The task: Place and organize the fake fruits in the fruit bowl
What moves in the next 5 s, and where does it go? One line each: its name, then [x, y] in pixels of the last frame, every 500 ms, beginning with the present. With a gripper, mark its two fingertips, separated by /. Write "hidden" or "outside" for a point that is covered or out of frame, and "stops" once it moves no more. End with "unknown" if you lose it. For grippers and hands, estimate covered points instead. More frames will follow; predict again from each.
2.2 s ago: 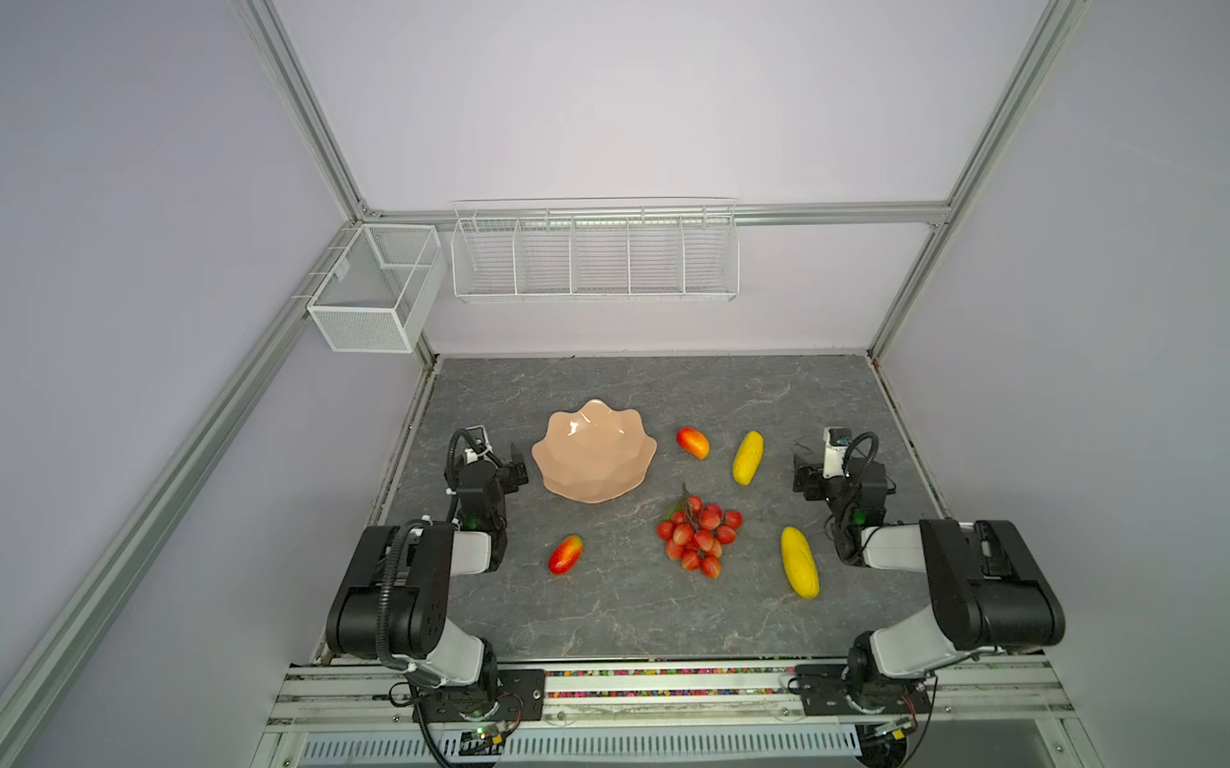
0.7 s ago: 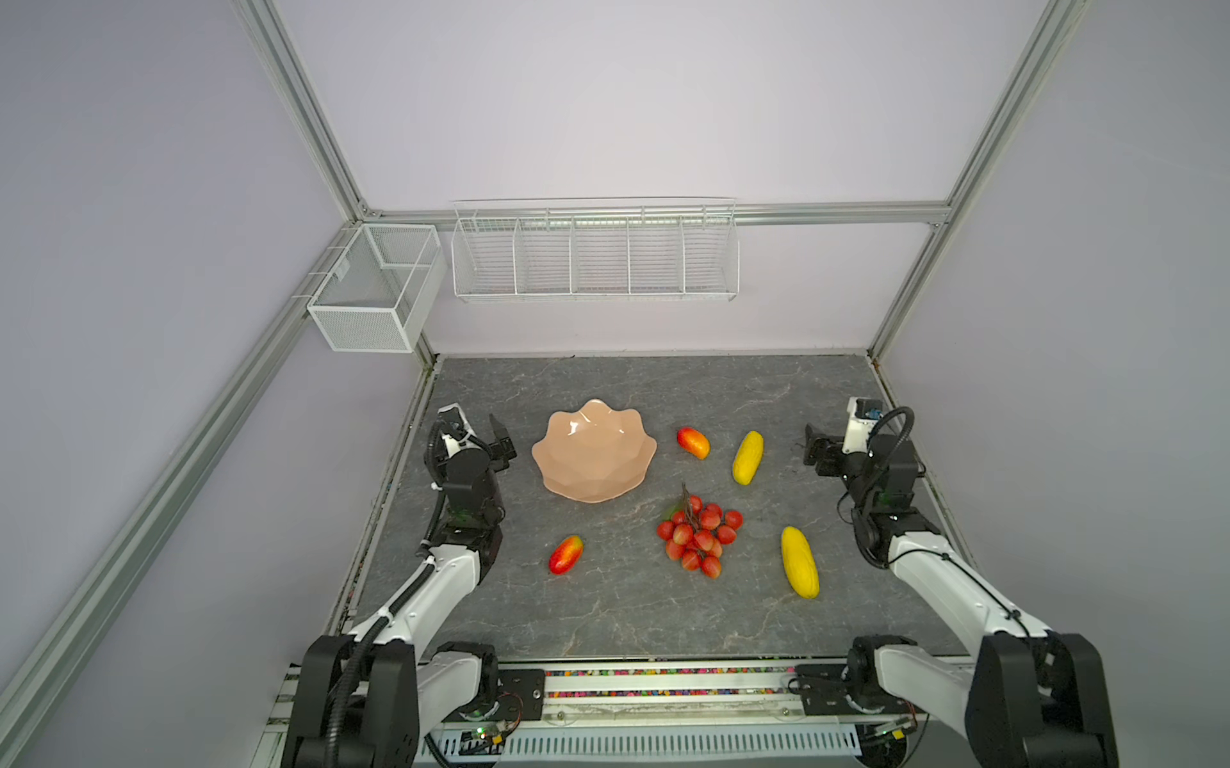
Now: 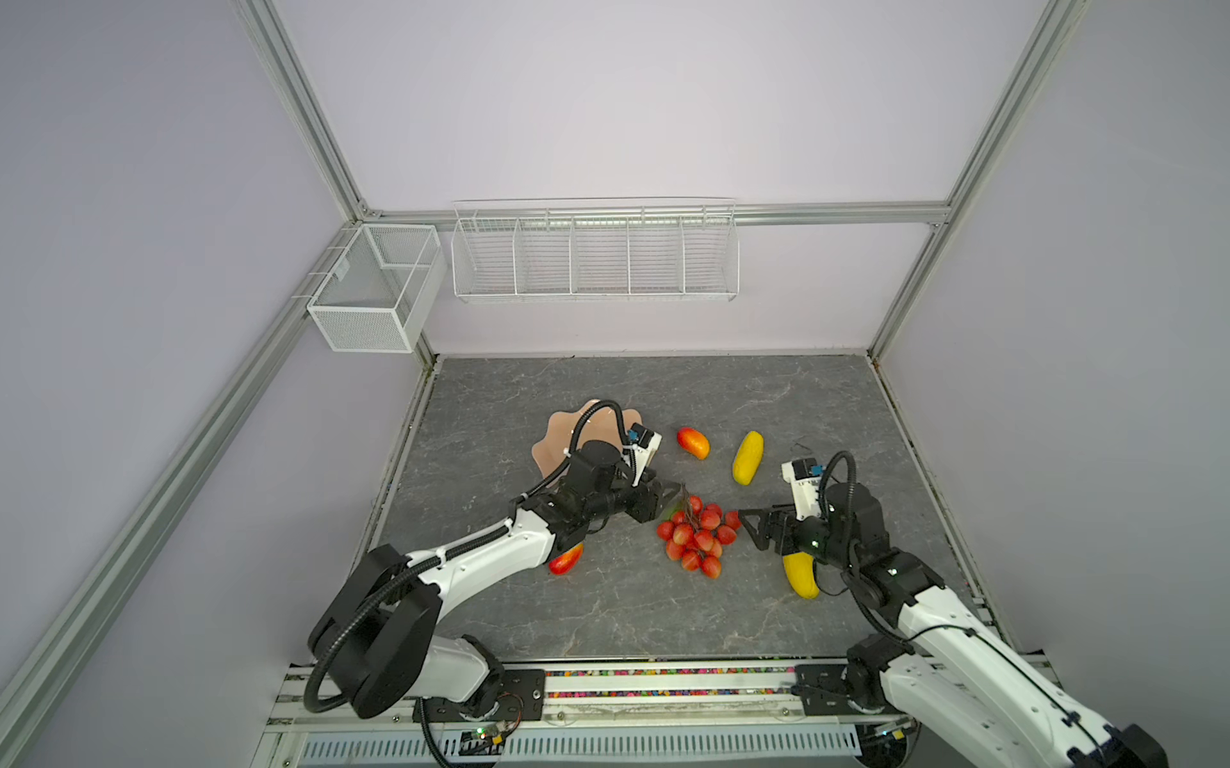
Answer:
red grape bunch: [700, 534] [700, 534] [699, 534] [697, 523] [673, 464] [601, 437] [598, 453] [591, 452] [590, 451] hidden hidden
smaller yellow oblong fruit: [748, 457] [748, 457] [748, 457] [748, 457] [748, 457] [748, 457] hidden hidden [748, 457] [749, 457] [724, 447]
robot's left gripper: [657, 474]/[679, 488] [670, 487]/[686, 496] [688, 489]/[698, 495] [702, 491]/[704, 493] [663, 417]/[665, 418] [584, 402]/[587, 402] [585, 416]/[587, 416] [564, 421]/[591, 417] [625, 437]/[666, 459] [635, 446]/[674, 470] [619, 442]/[662, 462]
robot's right gripper: [739, 514]/[772, 509] [719, 527]/[750, 518] [716, 520]/[747, 511] [719, 518]/[752, 507] [692, 493]/[721, 474] [649, 490]/[676, 469] [641, 489]/[667, 468] [644, 481]/[673, 464] [731, 452]/[770, 460] [733, 454]/[769, 462] [730, 454]/[751, 457]

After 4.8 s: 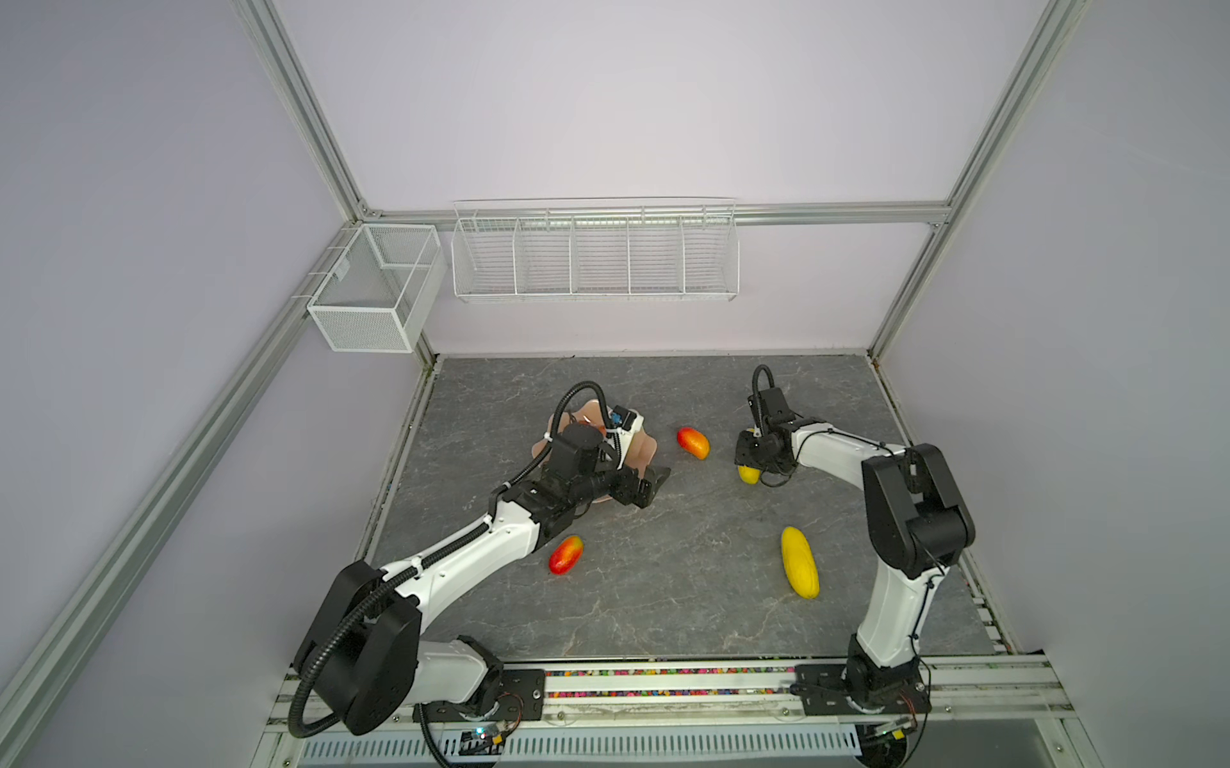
smaller yellow oblong fruit: [751, 457] [684, 431] [646, 415] [633, 426] [632, 433] [632, 436] [632, 436] [632, 436] [632, 436] [632, 436] hidden
larger yellow oblong fruit: [799, 563] [799, 563] [799, 563] [799, 563] [799, 563] [799, 563] [799, 563] [799, 563] [791, 561] [704, 473] [651, 460]
robot's left gripper: [628, 449]/[668, 472] [580, 431]/[626, 435] [561, 441]/[608, 440] [553, 447]/[601, 445] [552, 448]/[599, 446] [577, 444]/[620, 449] [657, 474]/[690, 494] [668, 477]/[703, 499] [628, 457]/[667, 473] [549, 456]/[592, 452] [516, 476]/[562, 463]
robot's right gripper: [739, 455]/[760, 460] [671, 440]/[690, 436] [623, 421]/[641, 416] [617, 430]/[635, 426] [613, 432]/[640, 425] [639, 432]/[681, 423] [772, 531]/[826, 536] [780, 557]/[818, 563] [783, 553]/[803, 556] [697, 468]/[716, 469] [612, 455]/[628, 459]

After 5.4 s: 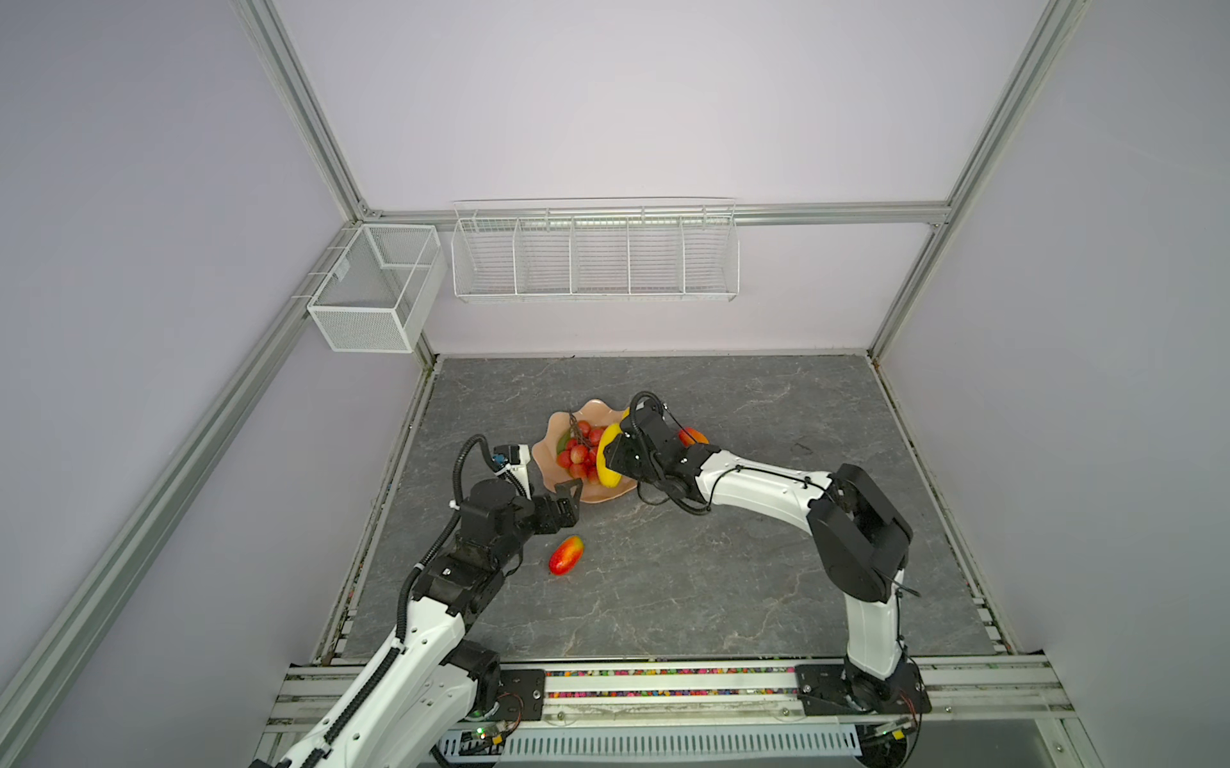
red-orange mango: [565, 555] [565, 555] [565, 555] [565, 555] [566, 545] [567, 534] hidden hidden [565, 472] [565, 472] hidden
robot's left gripper: [533, 486]/[579, 482] [538, 482]/[584, 480] [535, 502]/[578, 496] [548, 545]/[582, 538] [553, 557]/[576, 553] [559, 497]/[579, 493] [550, 461]/[568, 452] [553, 466]/[573, 455] [552, 470]/[579, 455] [549, 451]/[586, 438] [578, 462]/[619, 465]
robot's right gripper: [605, 449]/[620, 456] [600, 445]/[619, 453] [599, 443]/[627, 453] [640, 473]/[682, 468] [628, 541]/[659, 525] [616, 516]/[646, 501] [615, 506]/[644, 492] [618, 504]/[647, 490] [621, 503]/[650, 490] [684, 458]/[722, 454] [690, 453]/[729, 444]

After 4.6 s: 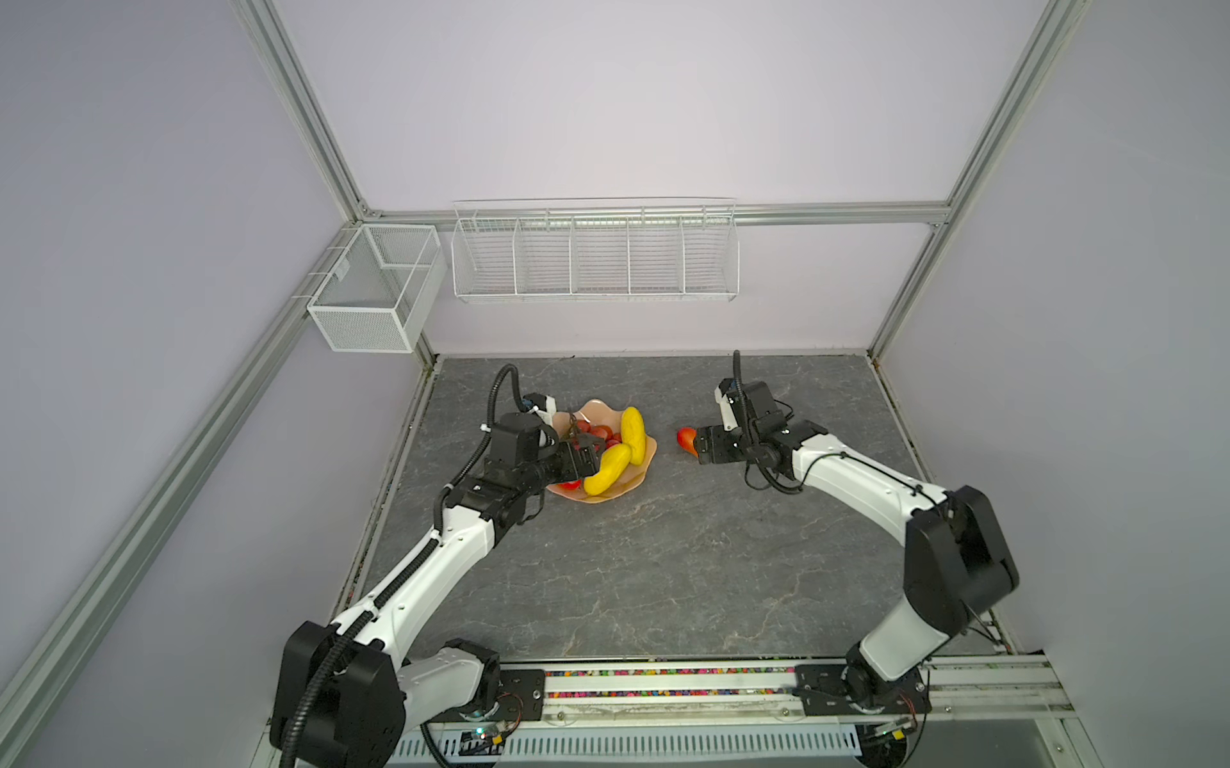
red-orange mango: [694, 444] [694, 444] [694, 444] [690, 432] [615, 386] [601, 399] [598, 403] [601, 411] stops
robot's left gripper: [559, 450]/[602, 443] [577, 463]/[619, 467] [574, 465]/[616, 468] [559, 466]/[604, 465] [539, 467]/[584, 458] [525, 472]/[570, 460] [523, 475]/[567, 462] [521, 474]/[565, 460] [516, 475]/[561, 461] [477, 464]/[529, 448] [427, 485]/[475, 462]
robot's right gripper: [694, 445]/[733, 440] [691, 447]/[726, 438] [682, 441]/[706, 435] [682, 431]/[699, 426] [608, 387]/[624, 377] [590, 403]/[605, 395] [589, 401]/[604, 393] [592, 411]/[612, 399] [586, 405]/[611, 389] [721, 389]/[759, 386] [803, 471]/[846, 474]

